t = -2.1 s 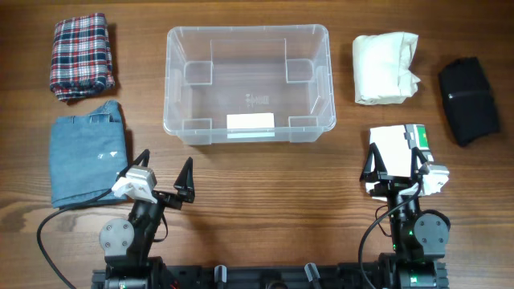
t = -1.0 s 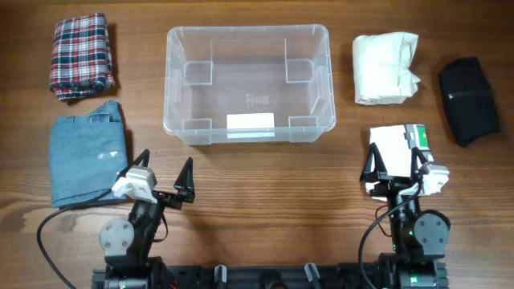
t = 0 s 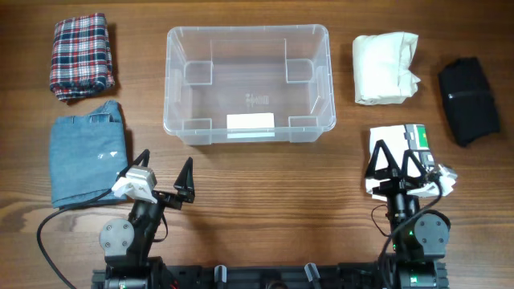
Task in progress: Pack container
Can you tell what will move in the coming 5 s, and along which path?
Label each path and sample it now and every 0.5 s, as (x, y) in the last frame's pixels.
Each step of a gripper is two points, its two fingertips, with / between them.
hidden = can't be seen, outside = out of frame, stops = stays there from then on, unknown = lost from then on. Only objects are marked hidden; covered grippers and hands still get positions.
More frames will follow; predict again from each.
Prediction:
cream folded cloth: (385, 68) (385, 68) (385, 68) (385, 68) (385, 68) (385, 68) (394, 67) (382, 49) (304, 48) (235, 69) (229, 84)
robot's right gripper: (381, 142)/(406, 150) (380, 141)/(421, 128) (379, 51)/(426, 49) (364, 56)/(404, 47) (352, 77)/(386, 66) (359, 78)/(390, 65) (374, 71)/(387, 67) (400, 21)/(420, 19) (262, 52)/(279, 48) (221, 77)/(236, 76) (220, 88)/(234, 87)

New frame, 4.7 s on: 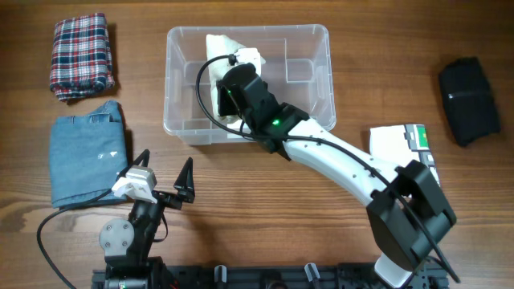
cream folded cloth: (233, 79) (226, 87) (219, 96) (216, 100) stops
black folded garment: (469, 100) (469, 100) (469, 100) (469, 100) (469, 100) (469, 100) (469, 100) (475, 91) (355, 55) (290, 69) (272, 86)
robot's right gripper: (220, 82)/(234, 81) (210, 84)/(228, 83) (207, 82)/(223, 79) (322, 24)/(355, 24) (433, 77)/(477, 71) (440, 102)/(481, 91) (450, 103)/(469, 98) (465, 94)/(472, 94) (346, 37)/(356, 36) (271, 72)/(280, 72) (260, 89)/(272, 89)

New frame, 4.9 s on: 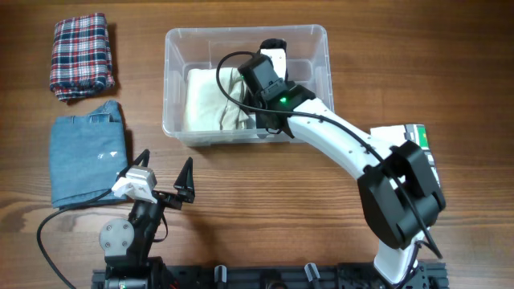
white folded shirt with green print: (402, 162) (402, 162) (402, 162) (402, 162) (402, 162) (401, 146) (406, 121) (415, 108) stops
robot's right gripper: (262, 87)/(273, 87) (248, 88)/(274, 87) (315, 42)/(354, 40) (424, 106)/(458, 121) (404, 147)/(417, 163) (394, 140)/(406, 156) (404, 95)/(413, 111) (409, 80)/(444, 94) (378, 98)/(414, 81) (385, 114)/(419, 94) (385, 116)/(416, 95)

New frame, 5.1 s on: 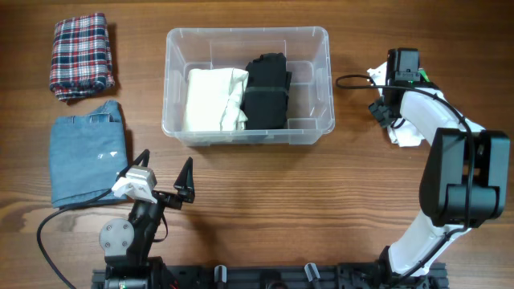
white folded shirt with green print: (415, 108) (423, 104) (451, 36) (370, 57) (289, 79) (290, 80) (292, 81) (292, 82) (290, 85) (289, 87) (288, 89)
robot's right gripper: (386, 114)/(417, 93) (406, 103)/(410, 102) (446, 23)/(452, 22) (307, 47)/(313, 45) (286, 74)/(291, 73) (289, 85)/(294, 84) (275, 64)/(307, 64) (271, 66)/(278, 66) (264, 76)/(274, 76) (275, 85)/(285, 85) (271, 98)/(283, 99)

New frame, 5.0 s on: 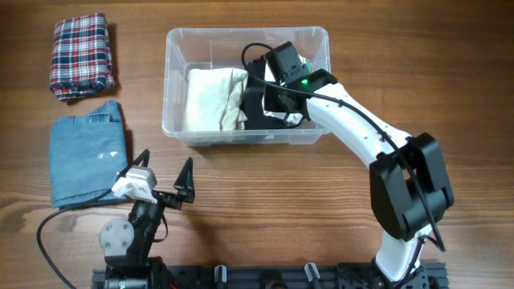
robot's left gripper: (150, 151)/(190, 159) (150, 151)/(190, 159) (150, 151)/(190, 159) (150, 150)/(190, 158) (108, 106)/(161, 115) (19, 69)/(62, 51) (10, 52)/(48, 40) (57, 80)/(85, 67) (75, 83)/(98, 70) (28, 49)/(59, 35) (59, 66)/(87, 53)
robot's right gripper: (271, 98)/(283, 99) (360, 31)/(405, 47) (418, 75)/(453, 99) (412, 81)/(447, 104) stops

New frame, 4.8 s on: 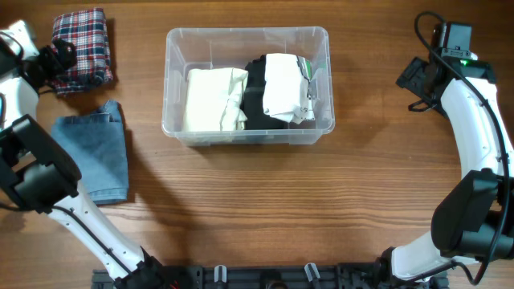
plaid folded cloth: (82, 51) (85, 50) (89, 49) (89, 49) (89, 49) (90, 49) (89, 39) (87, 14) (256, 48) (292, 69) (291, 71)
robot's left gripper: (47, 59)/(76, 46) (89, 83)/(115, 68) (43, 48)/(71, 30) (64, 71)/(84, 47) (74, 72)/(88, 47) (83, 70)/(96, 46) (92, 60)/(93, 58) (67, 10)/(69, 7) (247, 52)/(250, 51) (285, 70)/(288, 69) (283, 71)/(287, 71)

